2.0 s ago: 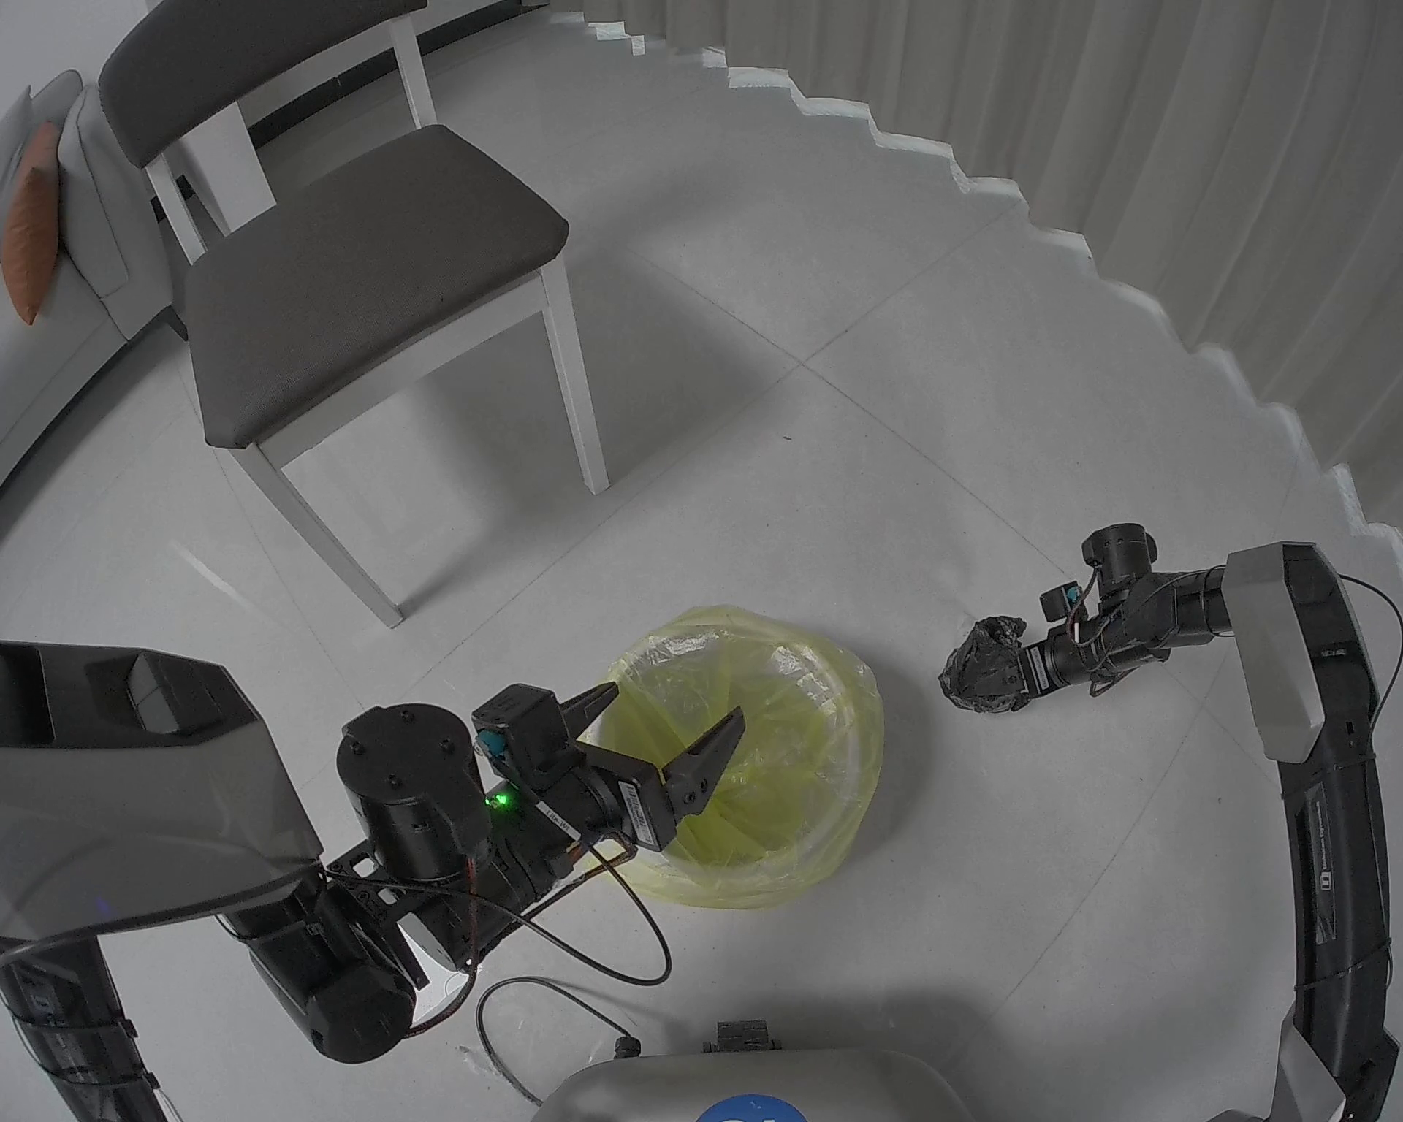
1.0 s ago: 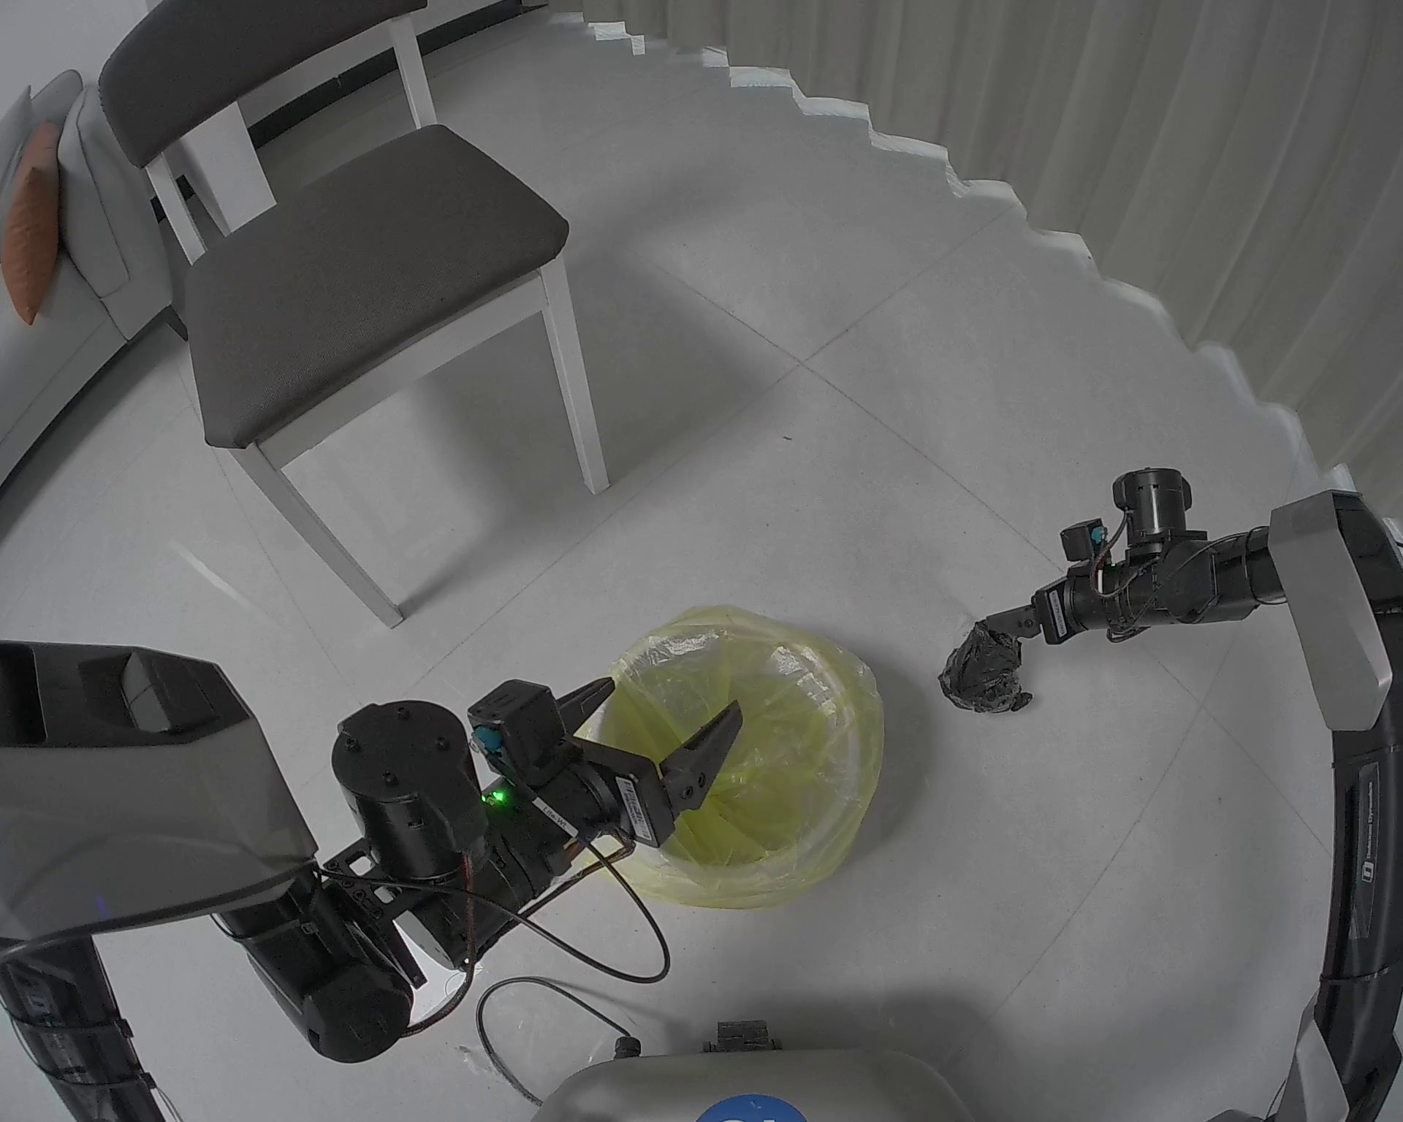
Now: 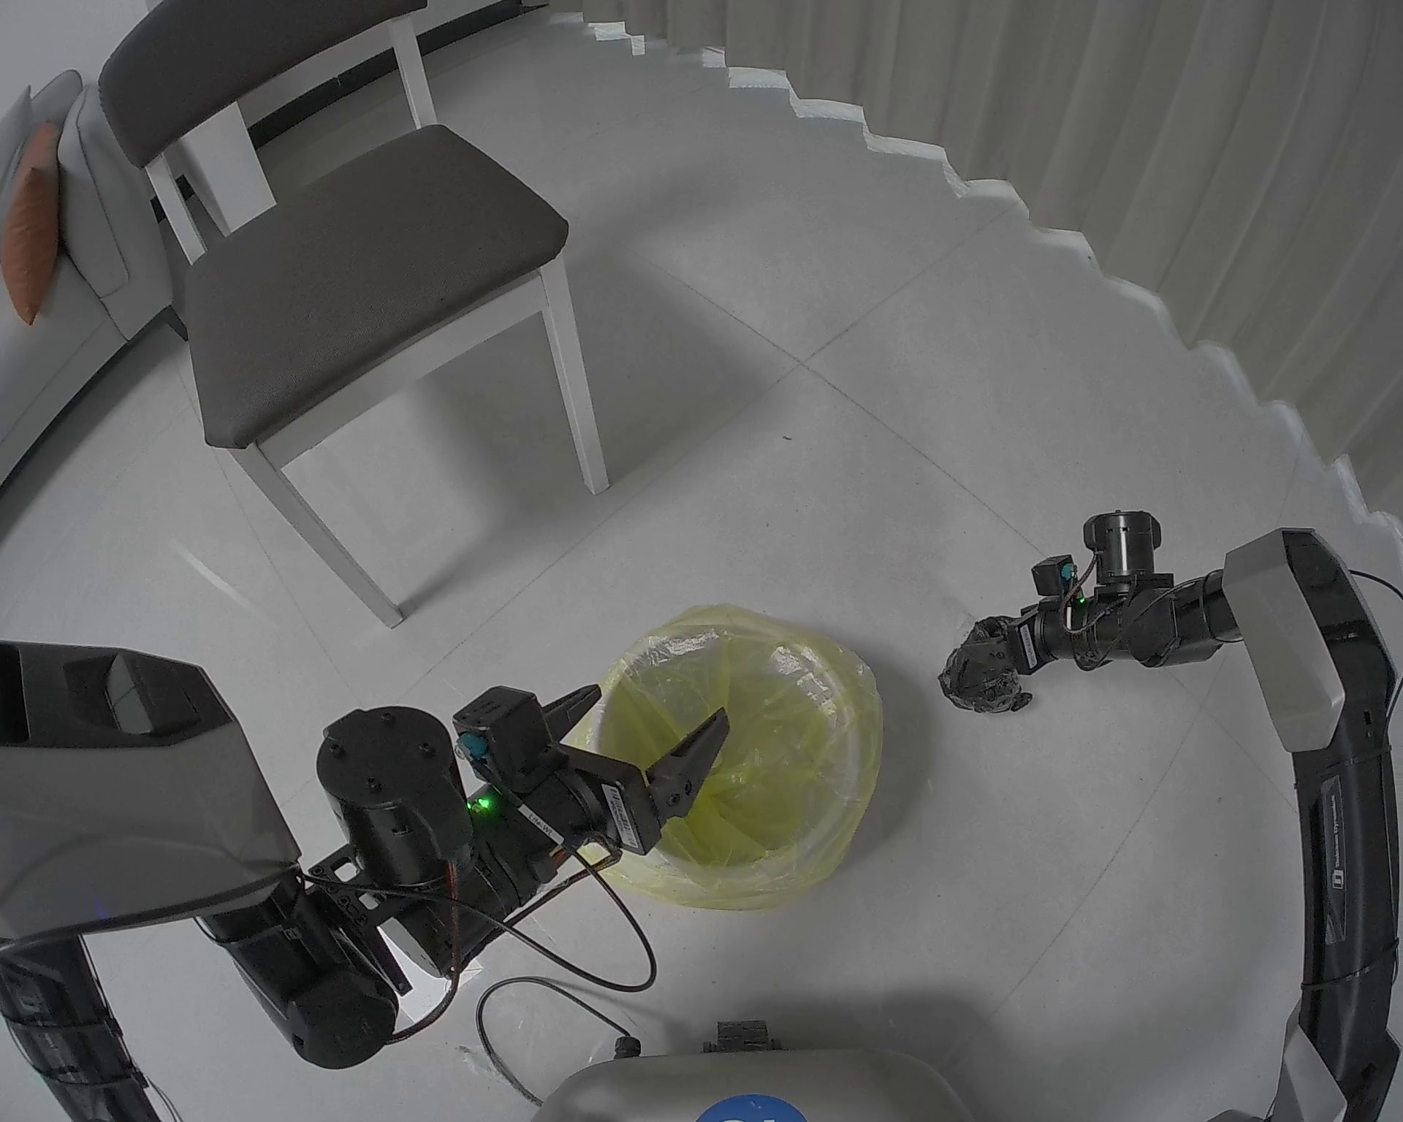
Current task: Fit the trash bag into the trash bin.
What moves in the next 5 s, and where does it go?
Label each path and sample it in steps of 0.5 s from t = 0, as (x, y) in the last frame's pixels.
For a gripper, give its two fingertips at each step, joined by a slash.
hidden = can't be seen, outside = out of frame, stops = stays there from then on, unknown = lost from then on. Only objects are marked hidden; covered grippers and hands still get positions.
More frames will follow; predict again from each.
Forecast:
crumpled black plastic bag: (986, 666) (986, 666) (960, 665) (893, 663) (827, 661) (768, 677) (730, 719) (730, 754) (733, 773) (735, 793) (737, 804)
robot's left gripper: (601, 701)/(723, 731) (595, 705)/(718, 736) (588, 704)/(709, 733) (578, 717)/(701, 749) (531, 736)/(650, 766) (494, 722)/(612, 747) (479, 709)/(599, 735) (475, 710)/(595, 737) (469, 722)/(588, 749) (466, 720)/(586, 746) (437, 713)/(556, 735)
robot's right gripper: (977, 640)/(1034, 609) (976, 651)/(1029, 619) (1007, 642)/(1010, 640) (1034, 544)/(1037, 542) (900, 526)/(904, 523) (806, 616)/(810, 612) (750, 674)/(754, 671) (746, 715)/(750, 713) (746, 742)/(752, 738) (724, 729)/(792, 685) (837, 560)/(920, 518)

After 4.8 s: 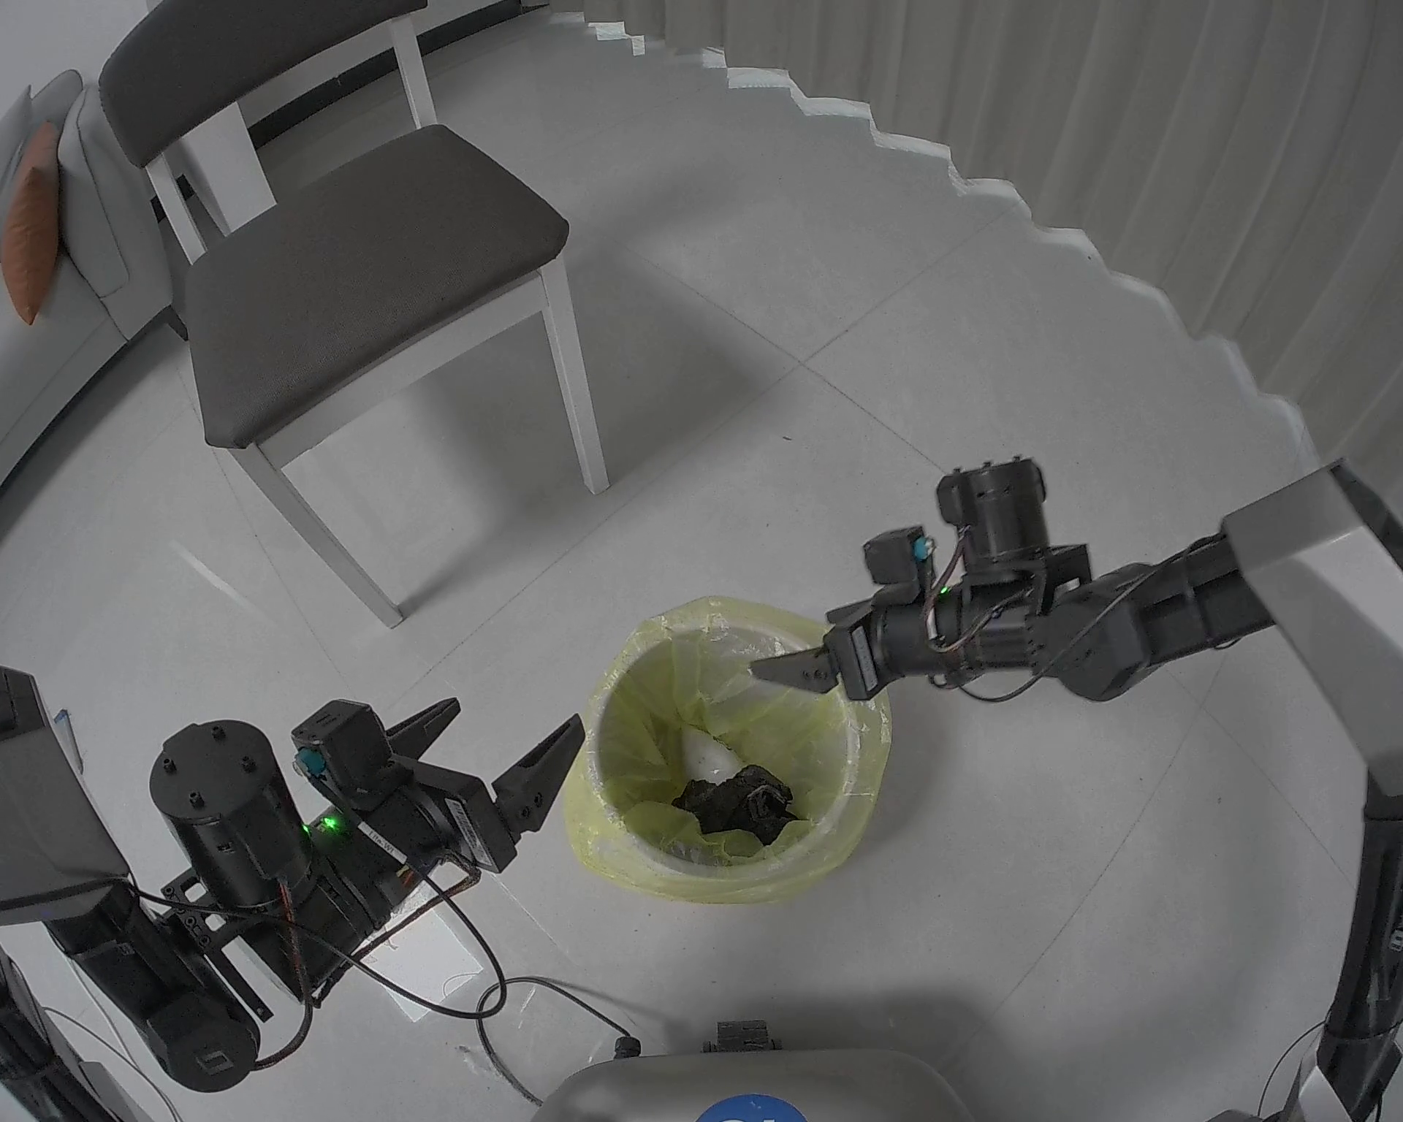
crumpled black plastic bag: (737, 804) (737, 804) (737, 804) (737, 804) (737, 804) (737, 804) (737, 804) (737, 808) (737, 835) (738, 868) (739, 881)
robot's left gripper: (459, 716)/(578, 740) (353, 702)/(469, 722) (157, 691)/(257, 702) (33, 815)/(110, 844) (60, 928)/(157, 967) (77, 949)/(178, 991) stops
robot's right gripper: (767, 651)/(840, 608) (1025, 477)/(1109, 444) (1301, 635)/(1355, 589) (1388, 841)/outside (1292, 963)/(1366, 882) (1301, 968)/(1377, 885) (1318, 945)/(1395, 874) stops

